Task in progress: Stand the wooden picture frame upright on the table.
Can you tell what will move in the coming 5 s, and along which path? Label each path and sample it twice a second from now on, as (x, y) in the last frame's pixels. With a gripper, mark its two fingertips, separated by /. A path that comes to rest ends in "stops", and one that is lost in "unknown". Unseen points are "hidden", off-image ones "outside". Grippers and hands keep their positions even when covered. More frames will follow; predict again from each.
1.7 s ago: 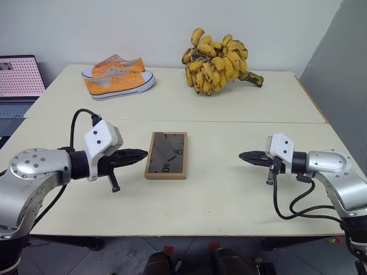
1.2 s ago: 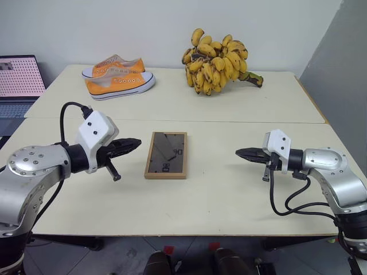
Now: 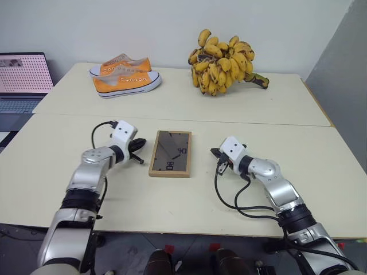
wooden picture frame: (171, 154) (183, 155) (196, 157) (201, 157) (202, 157) (202, 157) (201, 157) (200, 157) (198, 157) stops
left gripper: (146, 140)/(145, 139) (158, 149)/(157, 148) (170, 157)/(169, 156) (175, 159)/(174, 158) (178, 157)/(177, 156) (181, 156)/(180, 155) (182, 155)/(181, 154) (172, 163)/(170, 164) (171, 169)/(168, 171) (181, 165)/(177, 167) (190, 159)/(185, 162)
right gripper: (210, 150)/(212, 149) (217, 151)/(218, 149) (223, 151)/(225, 150) (228, 154)/(229, 153) (226, 160)/(228, 159) (224, 167)/(226, 165) (224, 169)/(226, 168) (244, 163)/(246, 162) (249, 158)/(251, 157) (232, 159)/(233, 158) (214, 161)/(216, 160)

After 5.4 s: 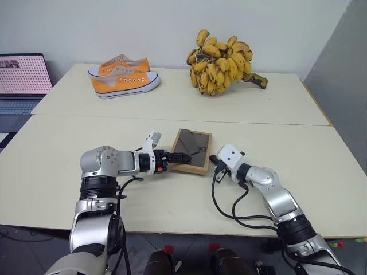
wooden picture frame: (191, 151) (190, 139) (189, 122) (188, 105) (203, 109) (202, 109) (207, 105) (210, 100) (208, 95) (207, 92) (204, 102)
left gripper: (192, 158)/(188, 162) (189, 149)/(186, 152) (185, 136)/(182, 139) (180, 122)/(178, 125) (194, 126)/(191, 130) (193, 126)/(191, 129) (196, 123)/(194, 126) (198, 118)/(196, 121) (198, 113)/(195, 117) (196, 111)/(193, 114) (193, 118)/(190, 121)
right gripper: (209, 157)/(211, 156) (216, 143)/(220, 140) (224, 125)/(230, 120) (231, 107)/(240, 100) (203, 88)/(215, 76) (199, 90)/(211, 79) (202, 93)/(215, 84) (206, 97)/(220, 89) (209, 102)/(222, 94) (221, 115)/(235, 103) (236, 129)/(247, 111)

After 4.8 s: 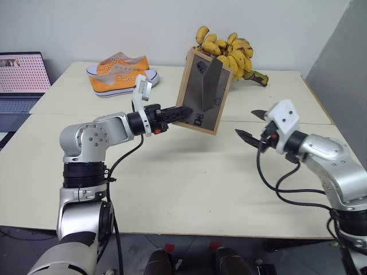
wooden picture frame: (204, 92) (205, 117) (203, 116) (203, 118) (206, 118) (208, 117) (207, 121) (191, 122) (183, 125) (185, 139) (187, 139)
left gripper: (193, 110)/(190, 113) (193, 130)/(190, 133) (190, 129)/(188, 132) (192, 129)/(189, 132) (195, 130)/(193, 133) (197, 129)/(194, 132) (195, 128)/(190, 134) (158, 175)/(150, 164) (137, 188)/(127, 171) (131, 180)/(119, 164) (135, 165)/(122, 150)
right gripper: (235, 129)/(251, 112) (239, 127)/(241, 111) (229, 122)/(233, 107) (230, 115)/(236, 100) (227, 115)/(228, 98) (226, 108)/(225, 99) (224, 110)/(224, 104) (207, 126)/(208, 114) (188, 148)/(192, 139) (187, 164)/(191, 156) (190, 168)/(194, 156)

